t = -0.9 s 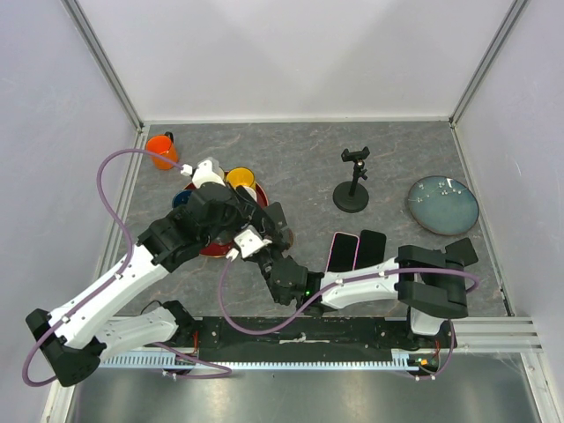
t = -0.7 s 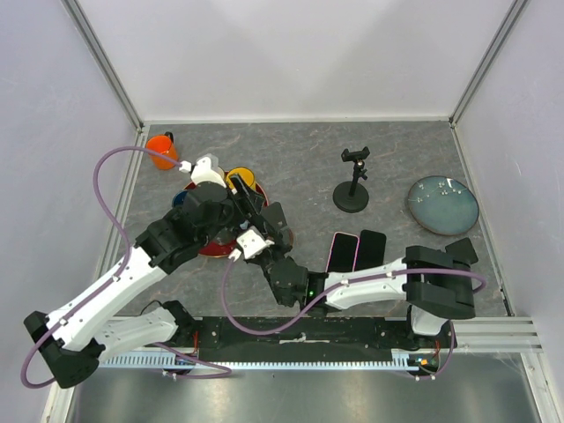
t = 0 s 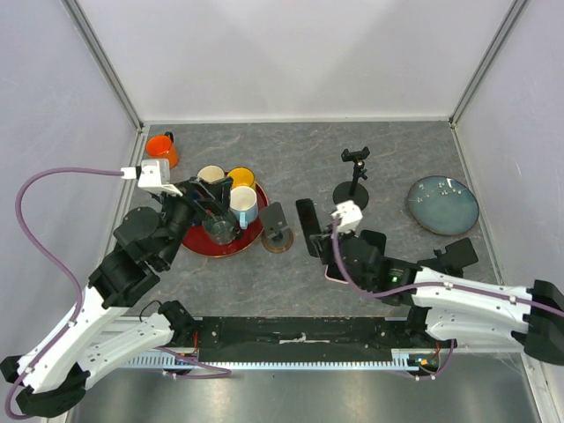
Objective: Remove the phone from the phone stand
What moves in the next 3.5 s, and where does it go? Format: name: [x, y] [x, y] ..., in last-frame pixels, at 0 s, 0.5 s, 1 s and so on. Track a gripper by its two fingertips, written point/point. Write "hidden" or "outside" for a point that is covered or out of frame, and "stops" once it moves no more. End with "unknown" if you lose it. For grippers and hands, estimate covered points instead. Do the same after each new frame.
black phone: [309, 227] [312, 236] [313, 246] [316, 249] [312, 249] stops
robot's left gripper: [199, 178]/[231, 177] [217, 191]/[250, 196] [196, 200]/[228, 201] [185, 199]/[217, 198] [183, 196]/[214, 195] [184, 197]/[215, 195] [160, 199]/[193, 193] [99, 216]/[132, 209]
robot's right gripper: [313, 235]/[314, 234] [323, 242]/[324, 242] [312, 250]/[313, 250] [312, 247]/[325, 257] [302, 255]/[324, 260] [303, 251]/[328, 252] [365, 193]/[400, 195] [460, 193]/[498, 207]

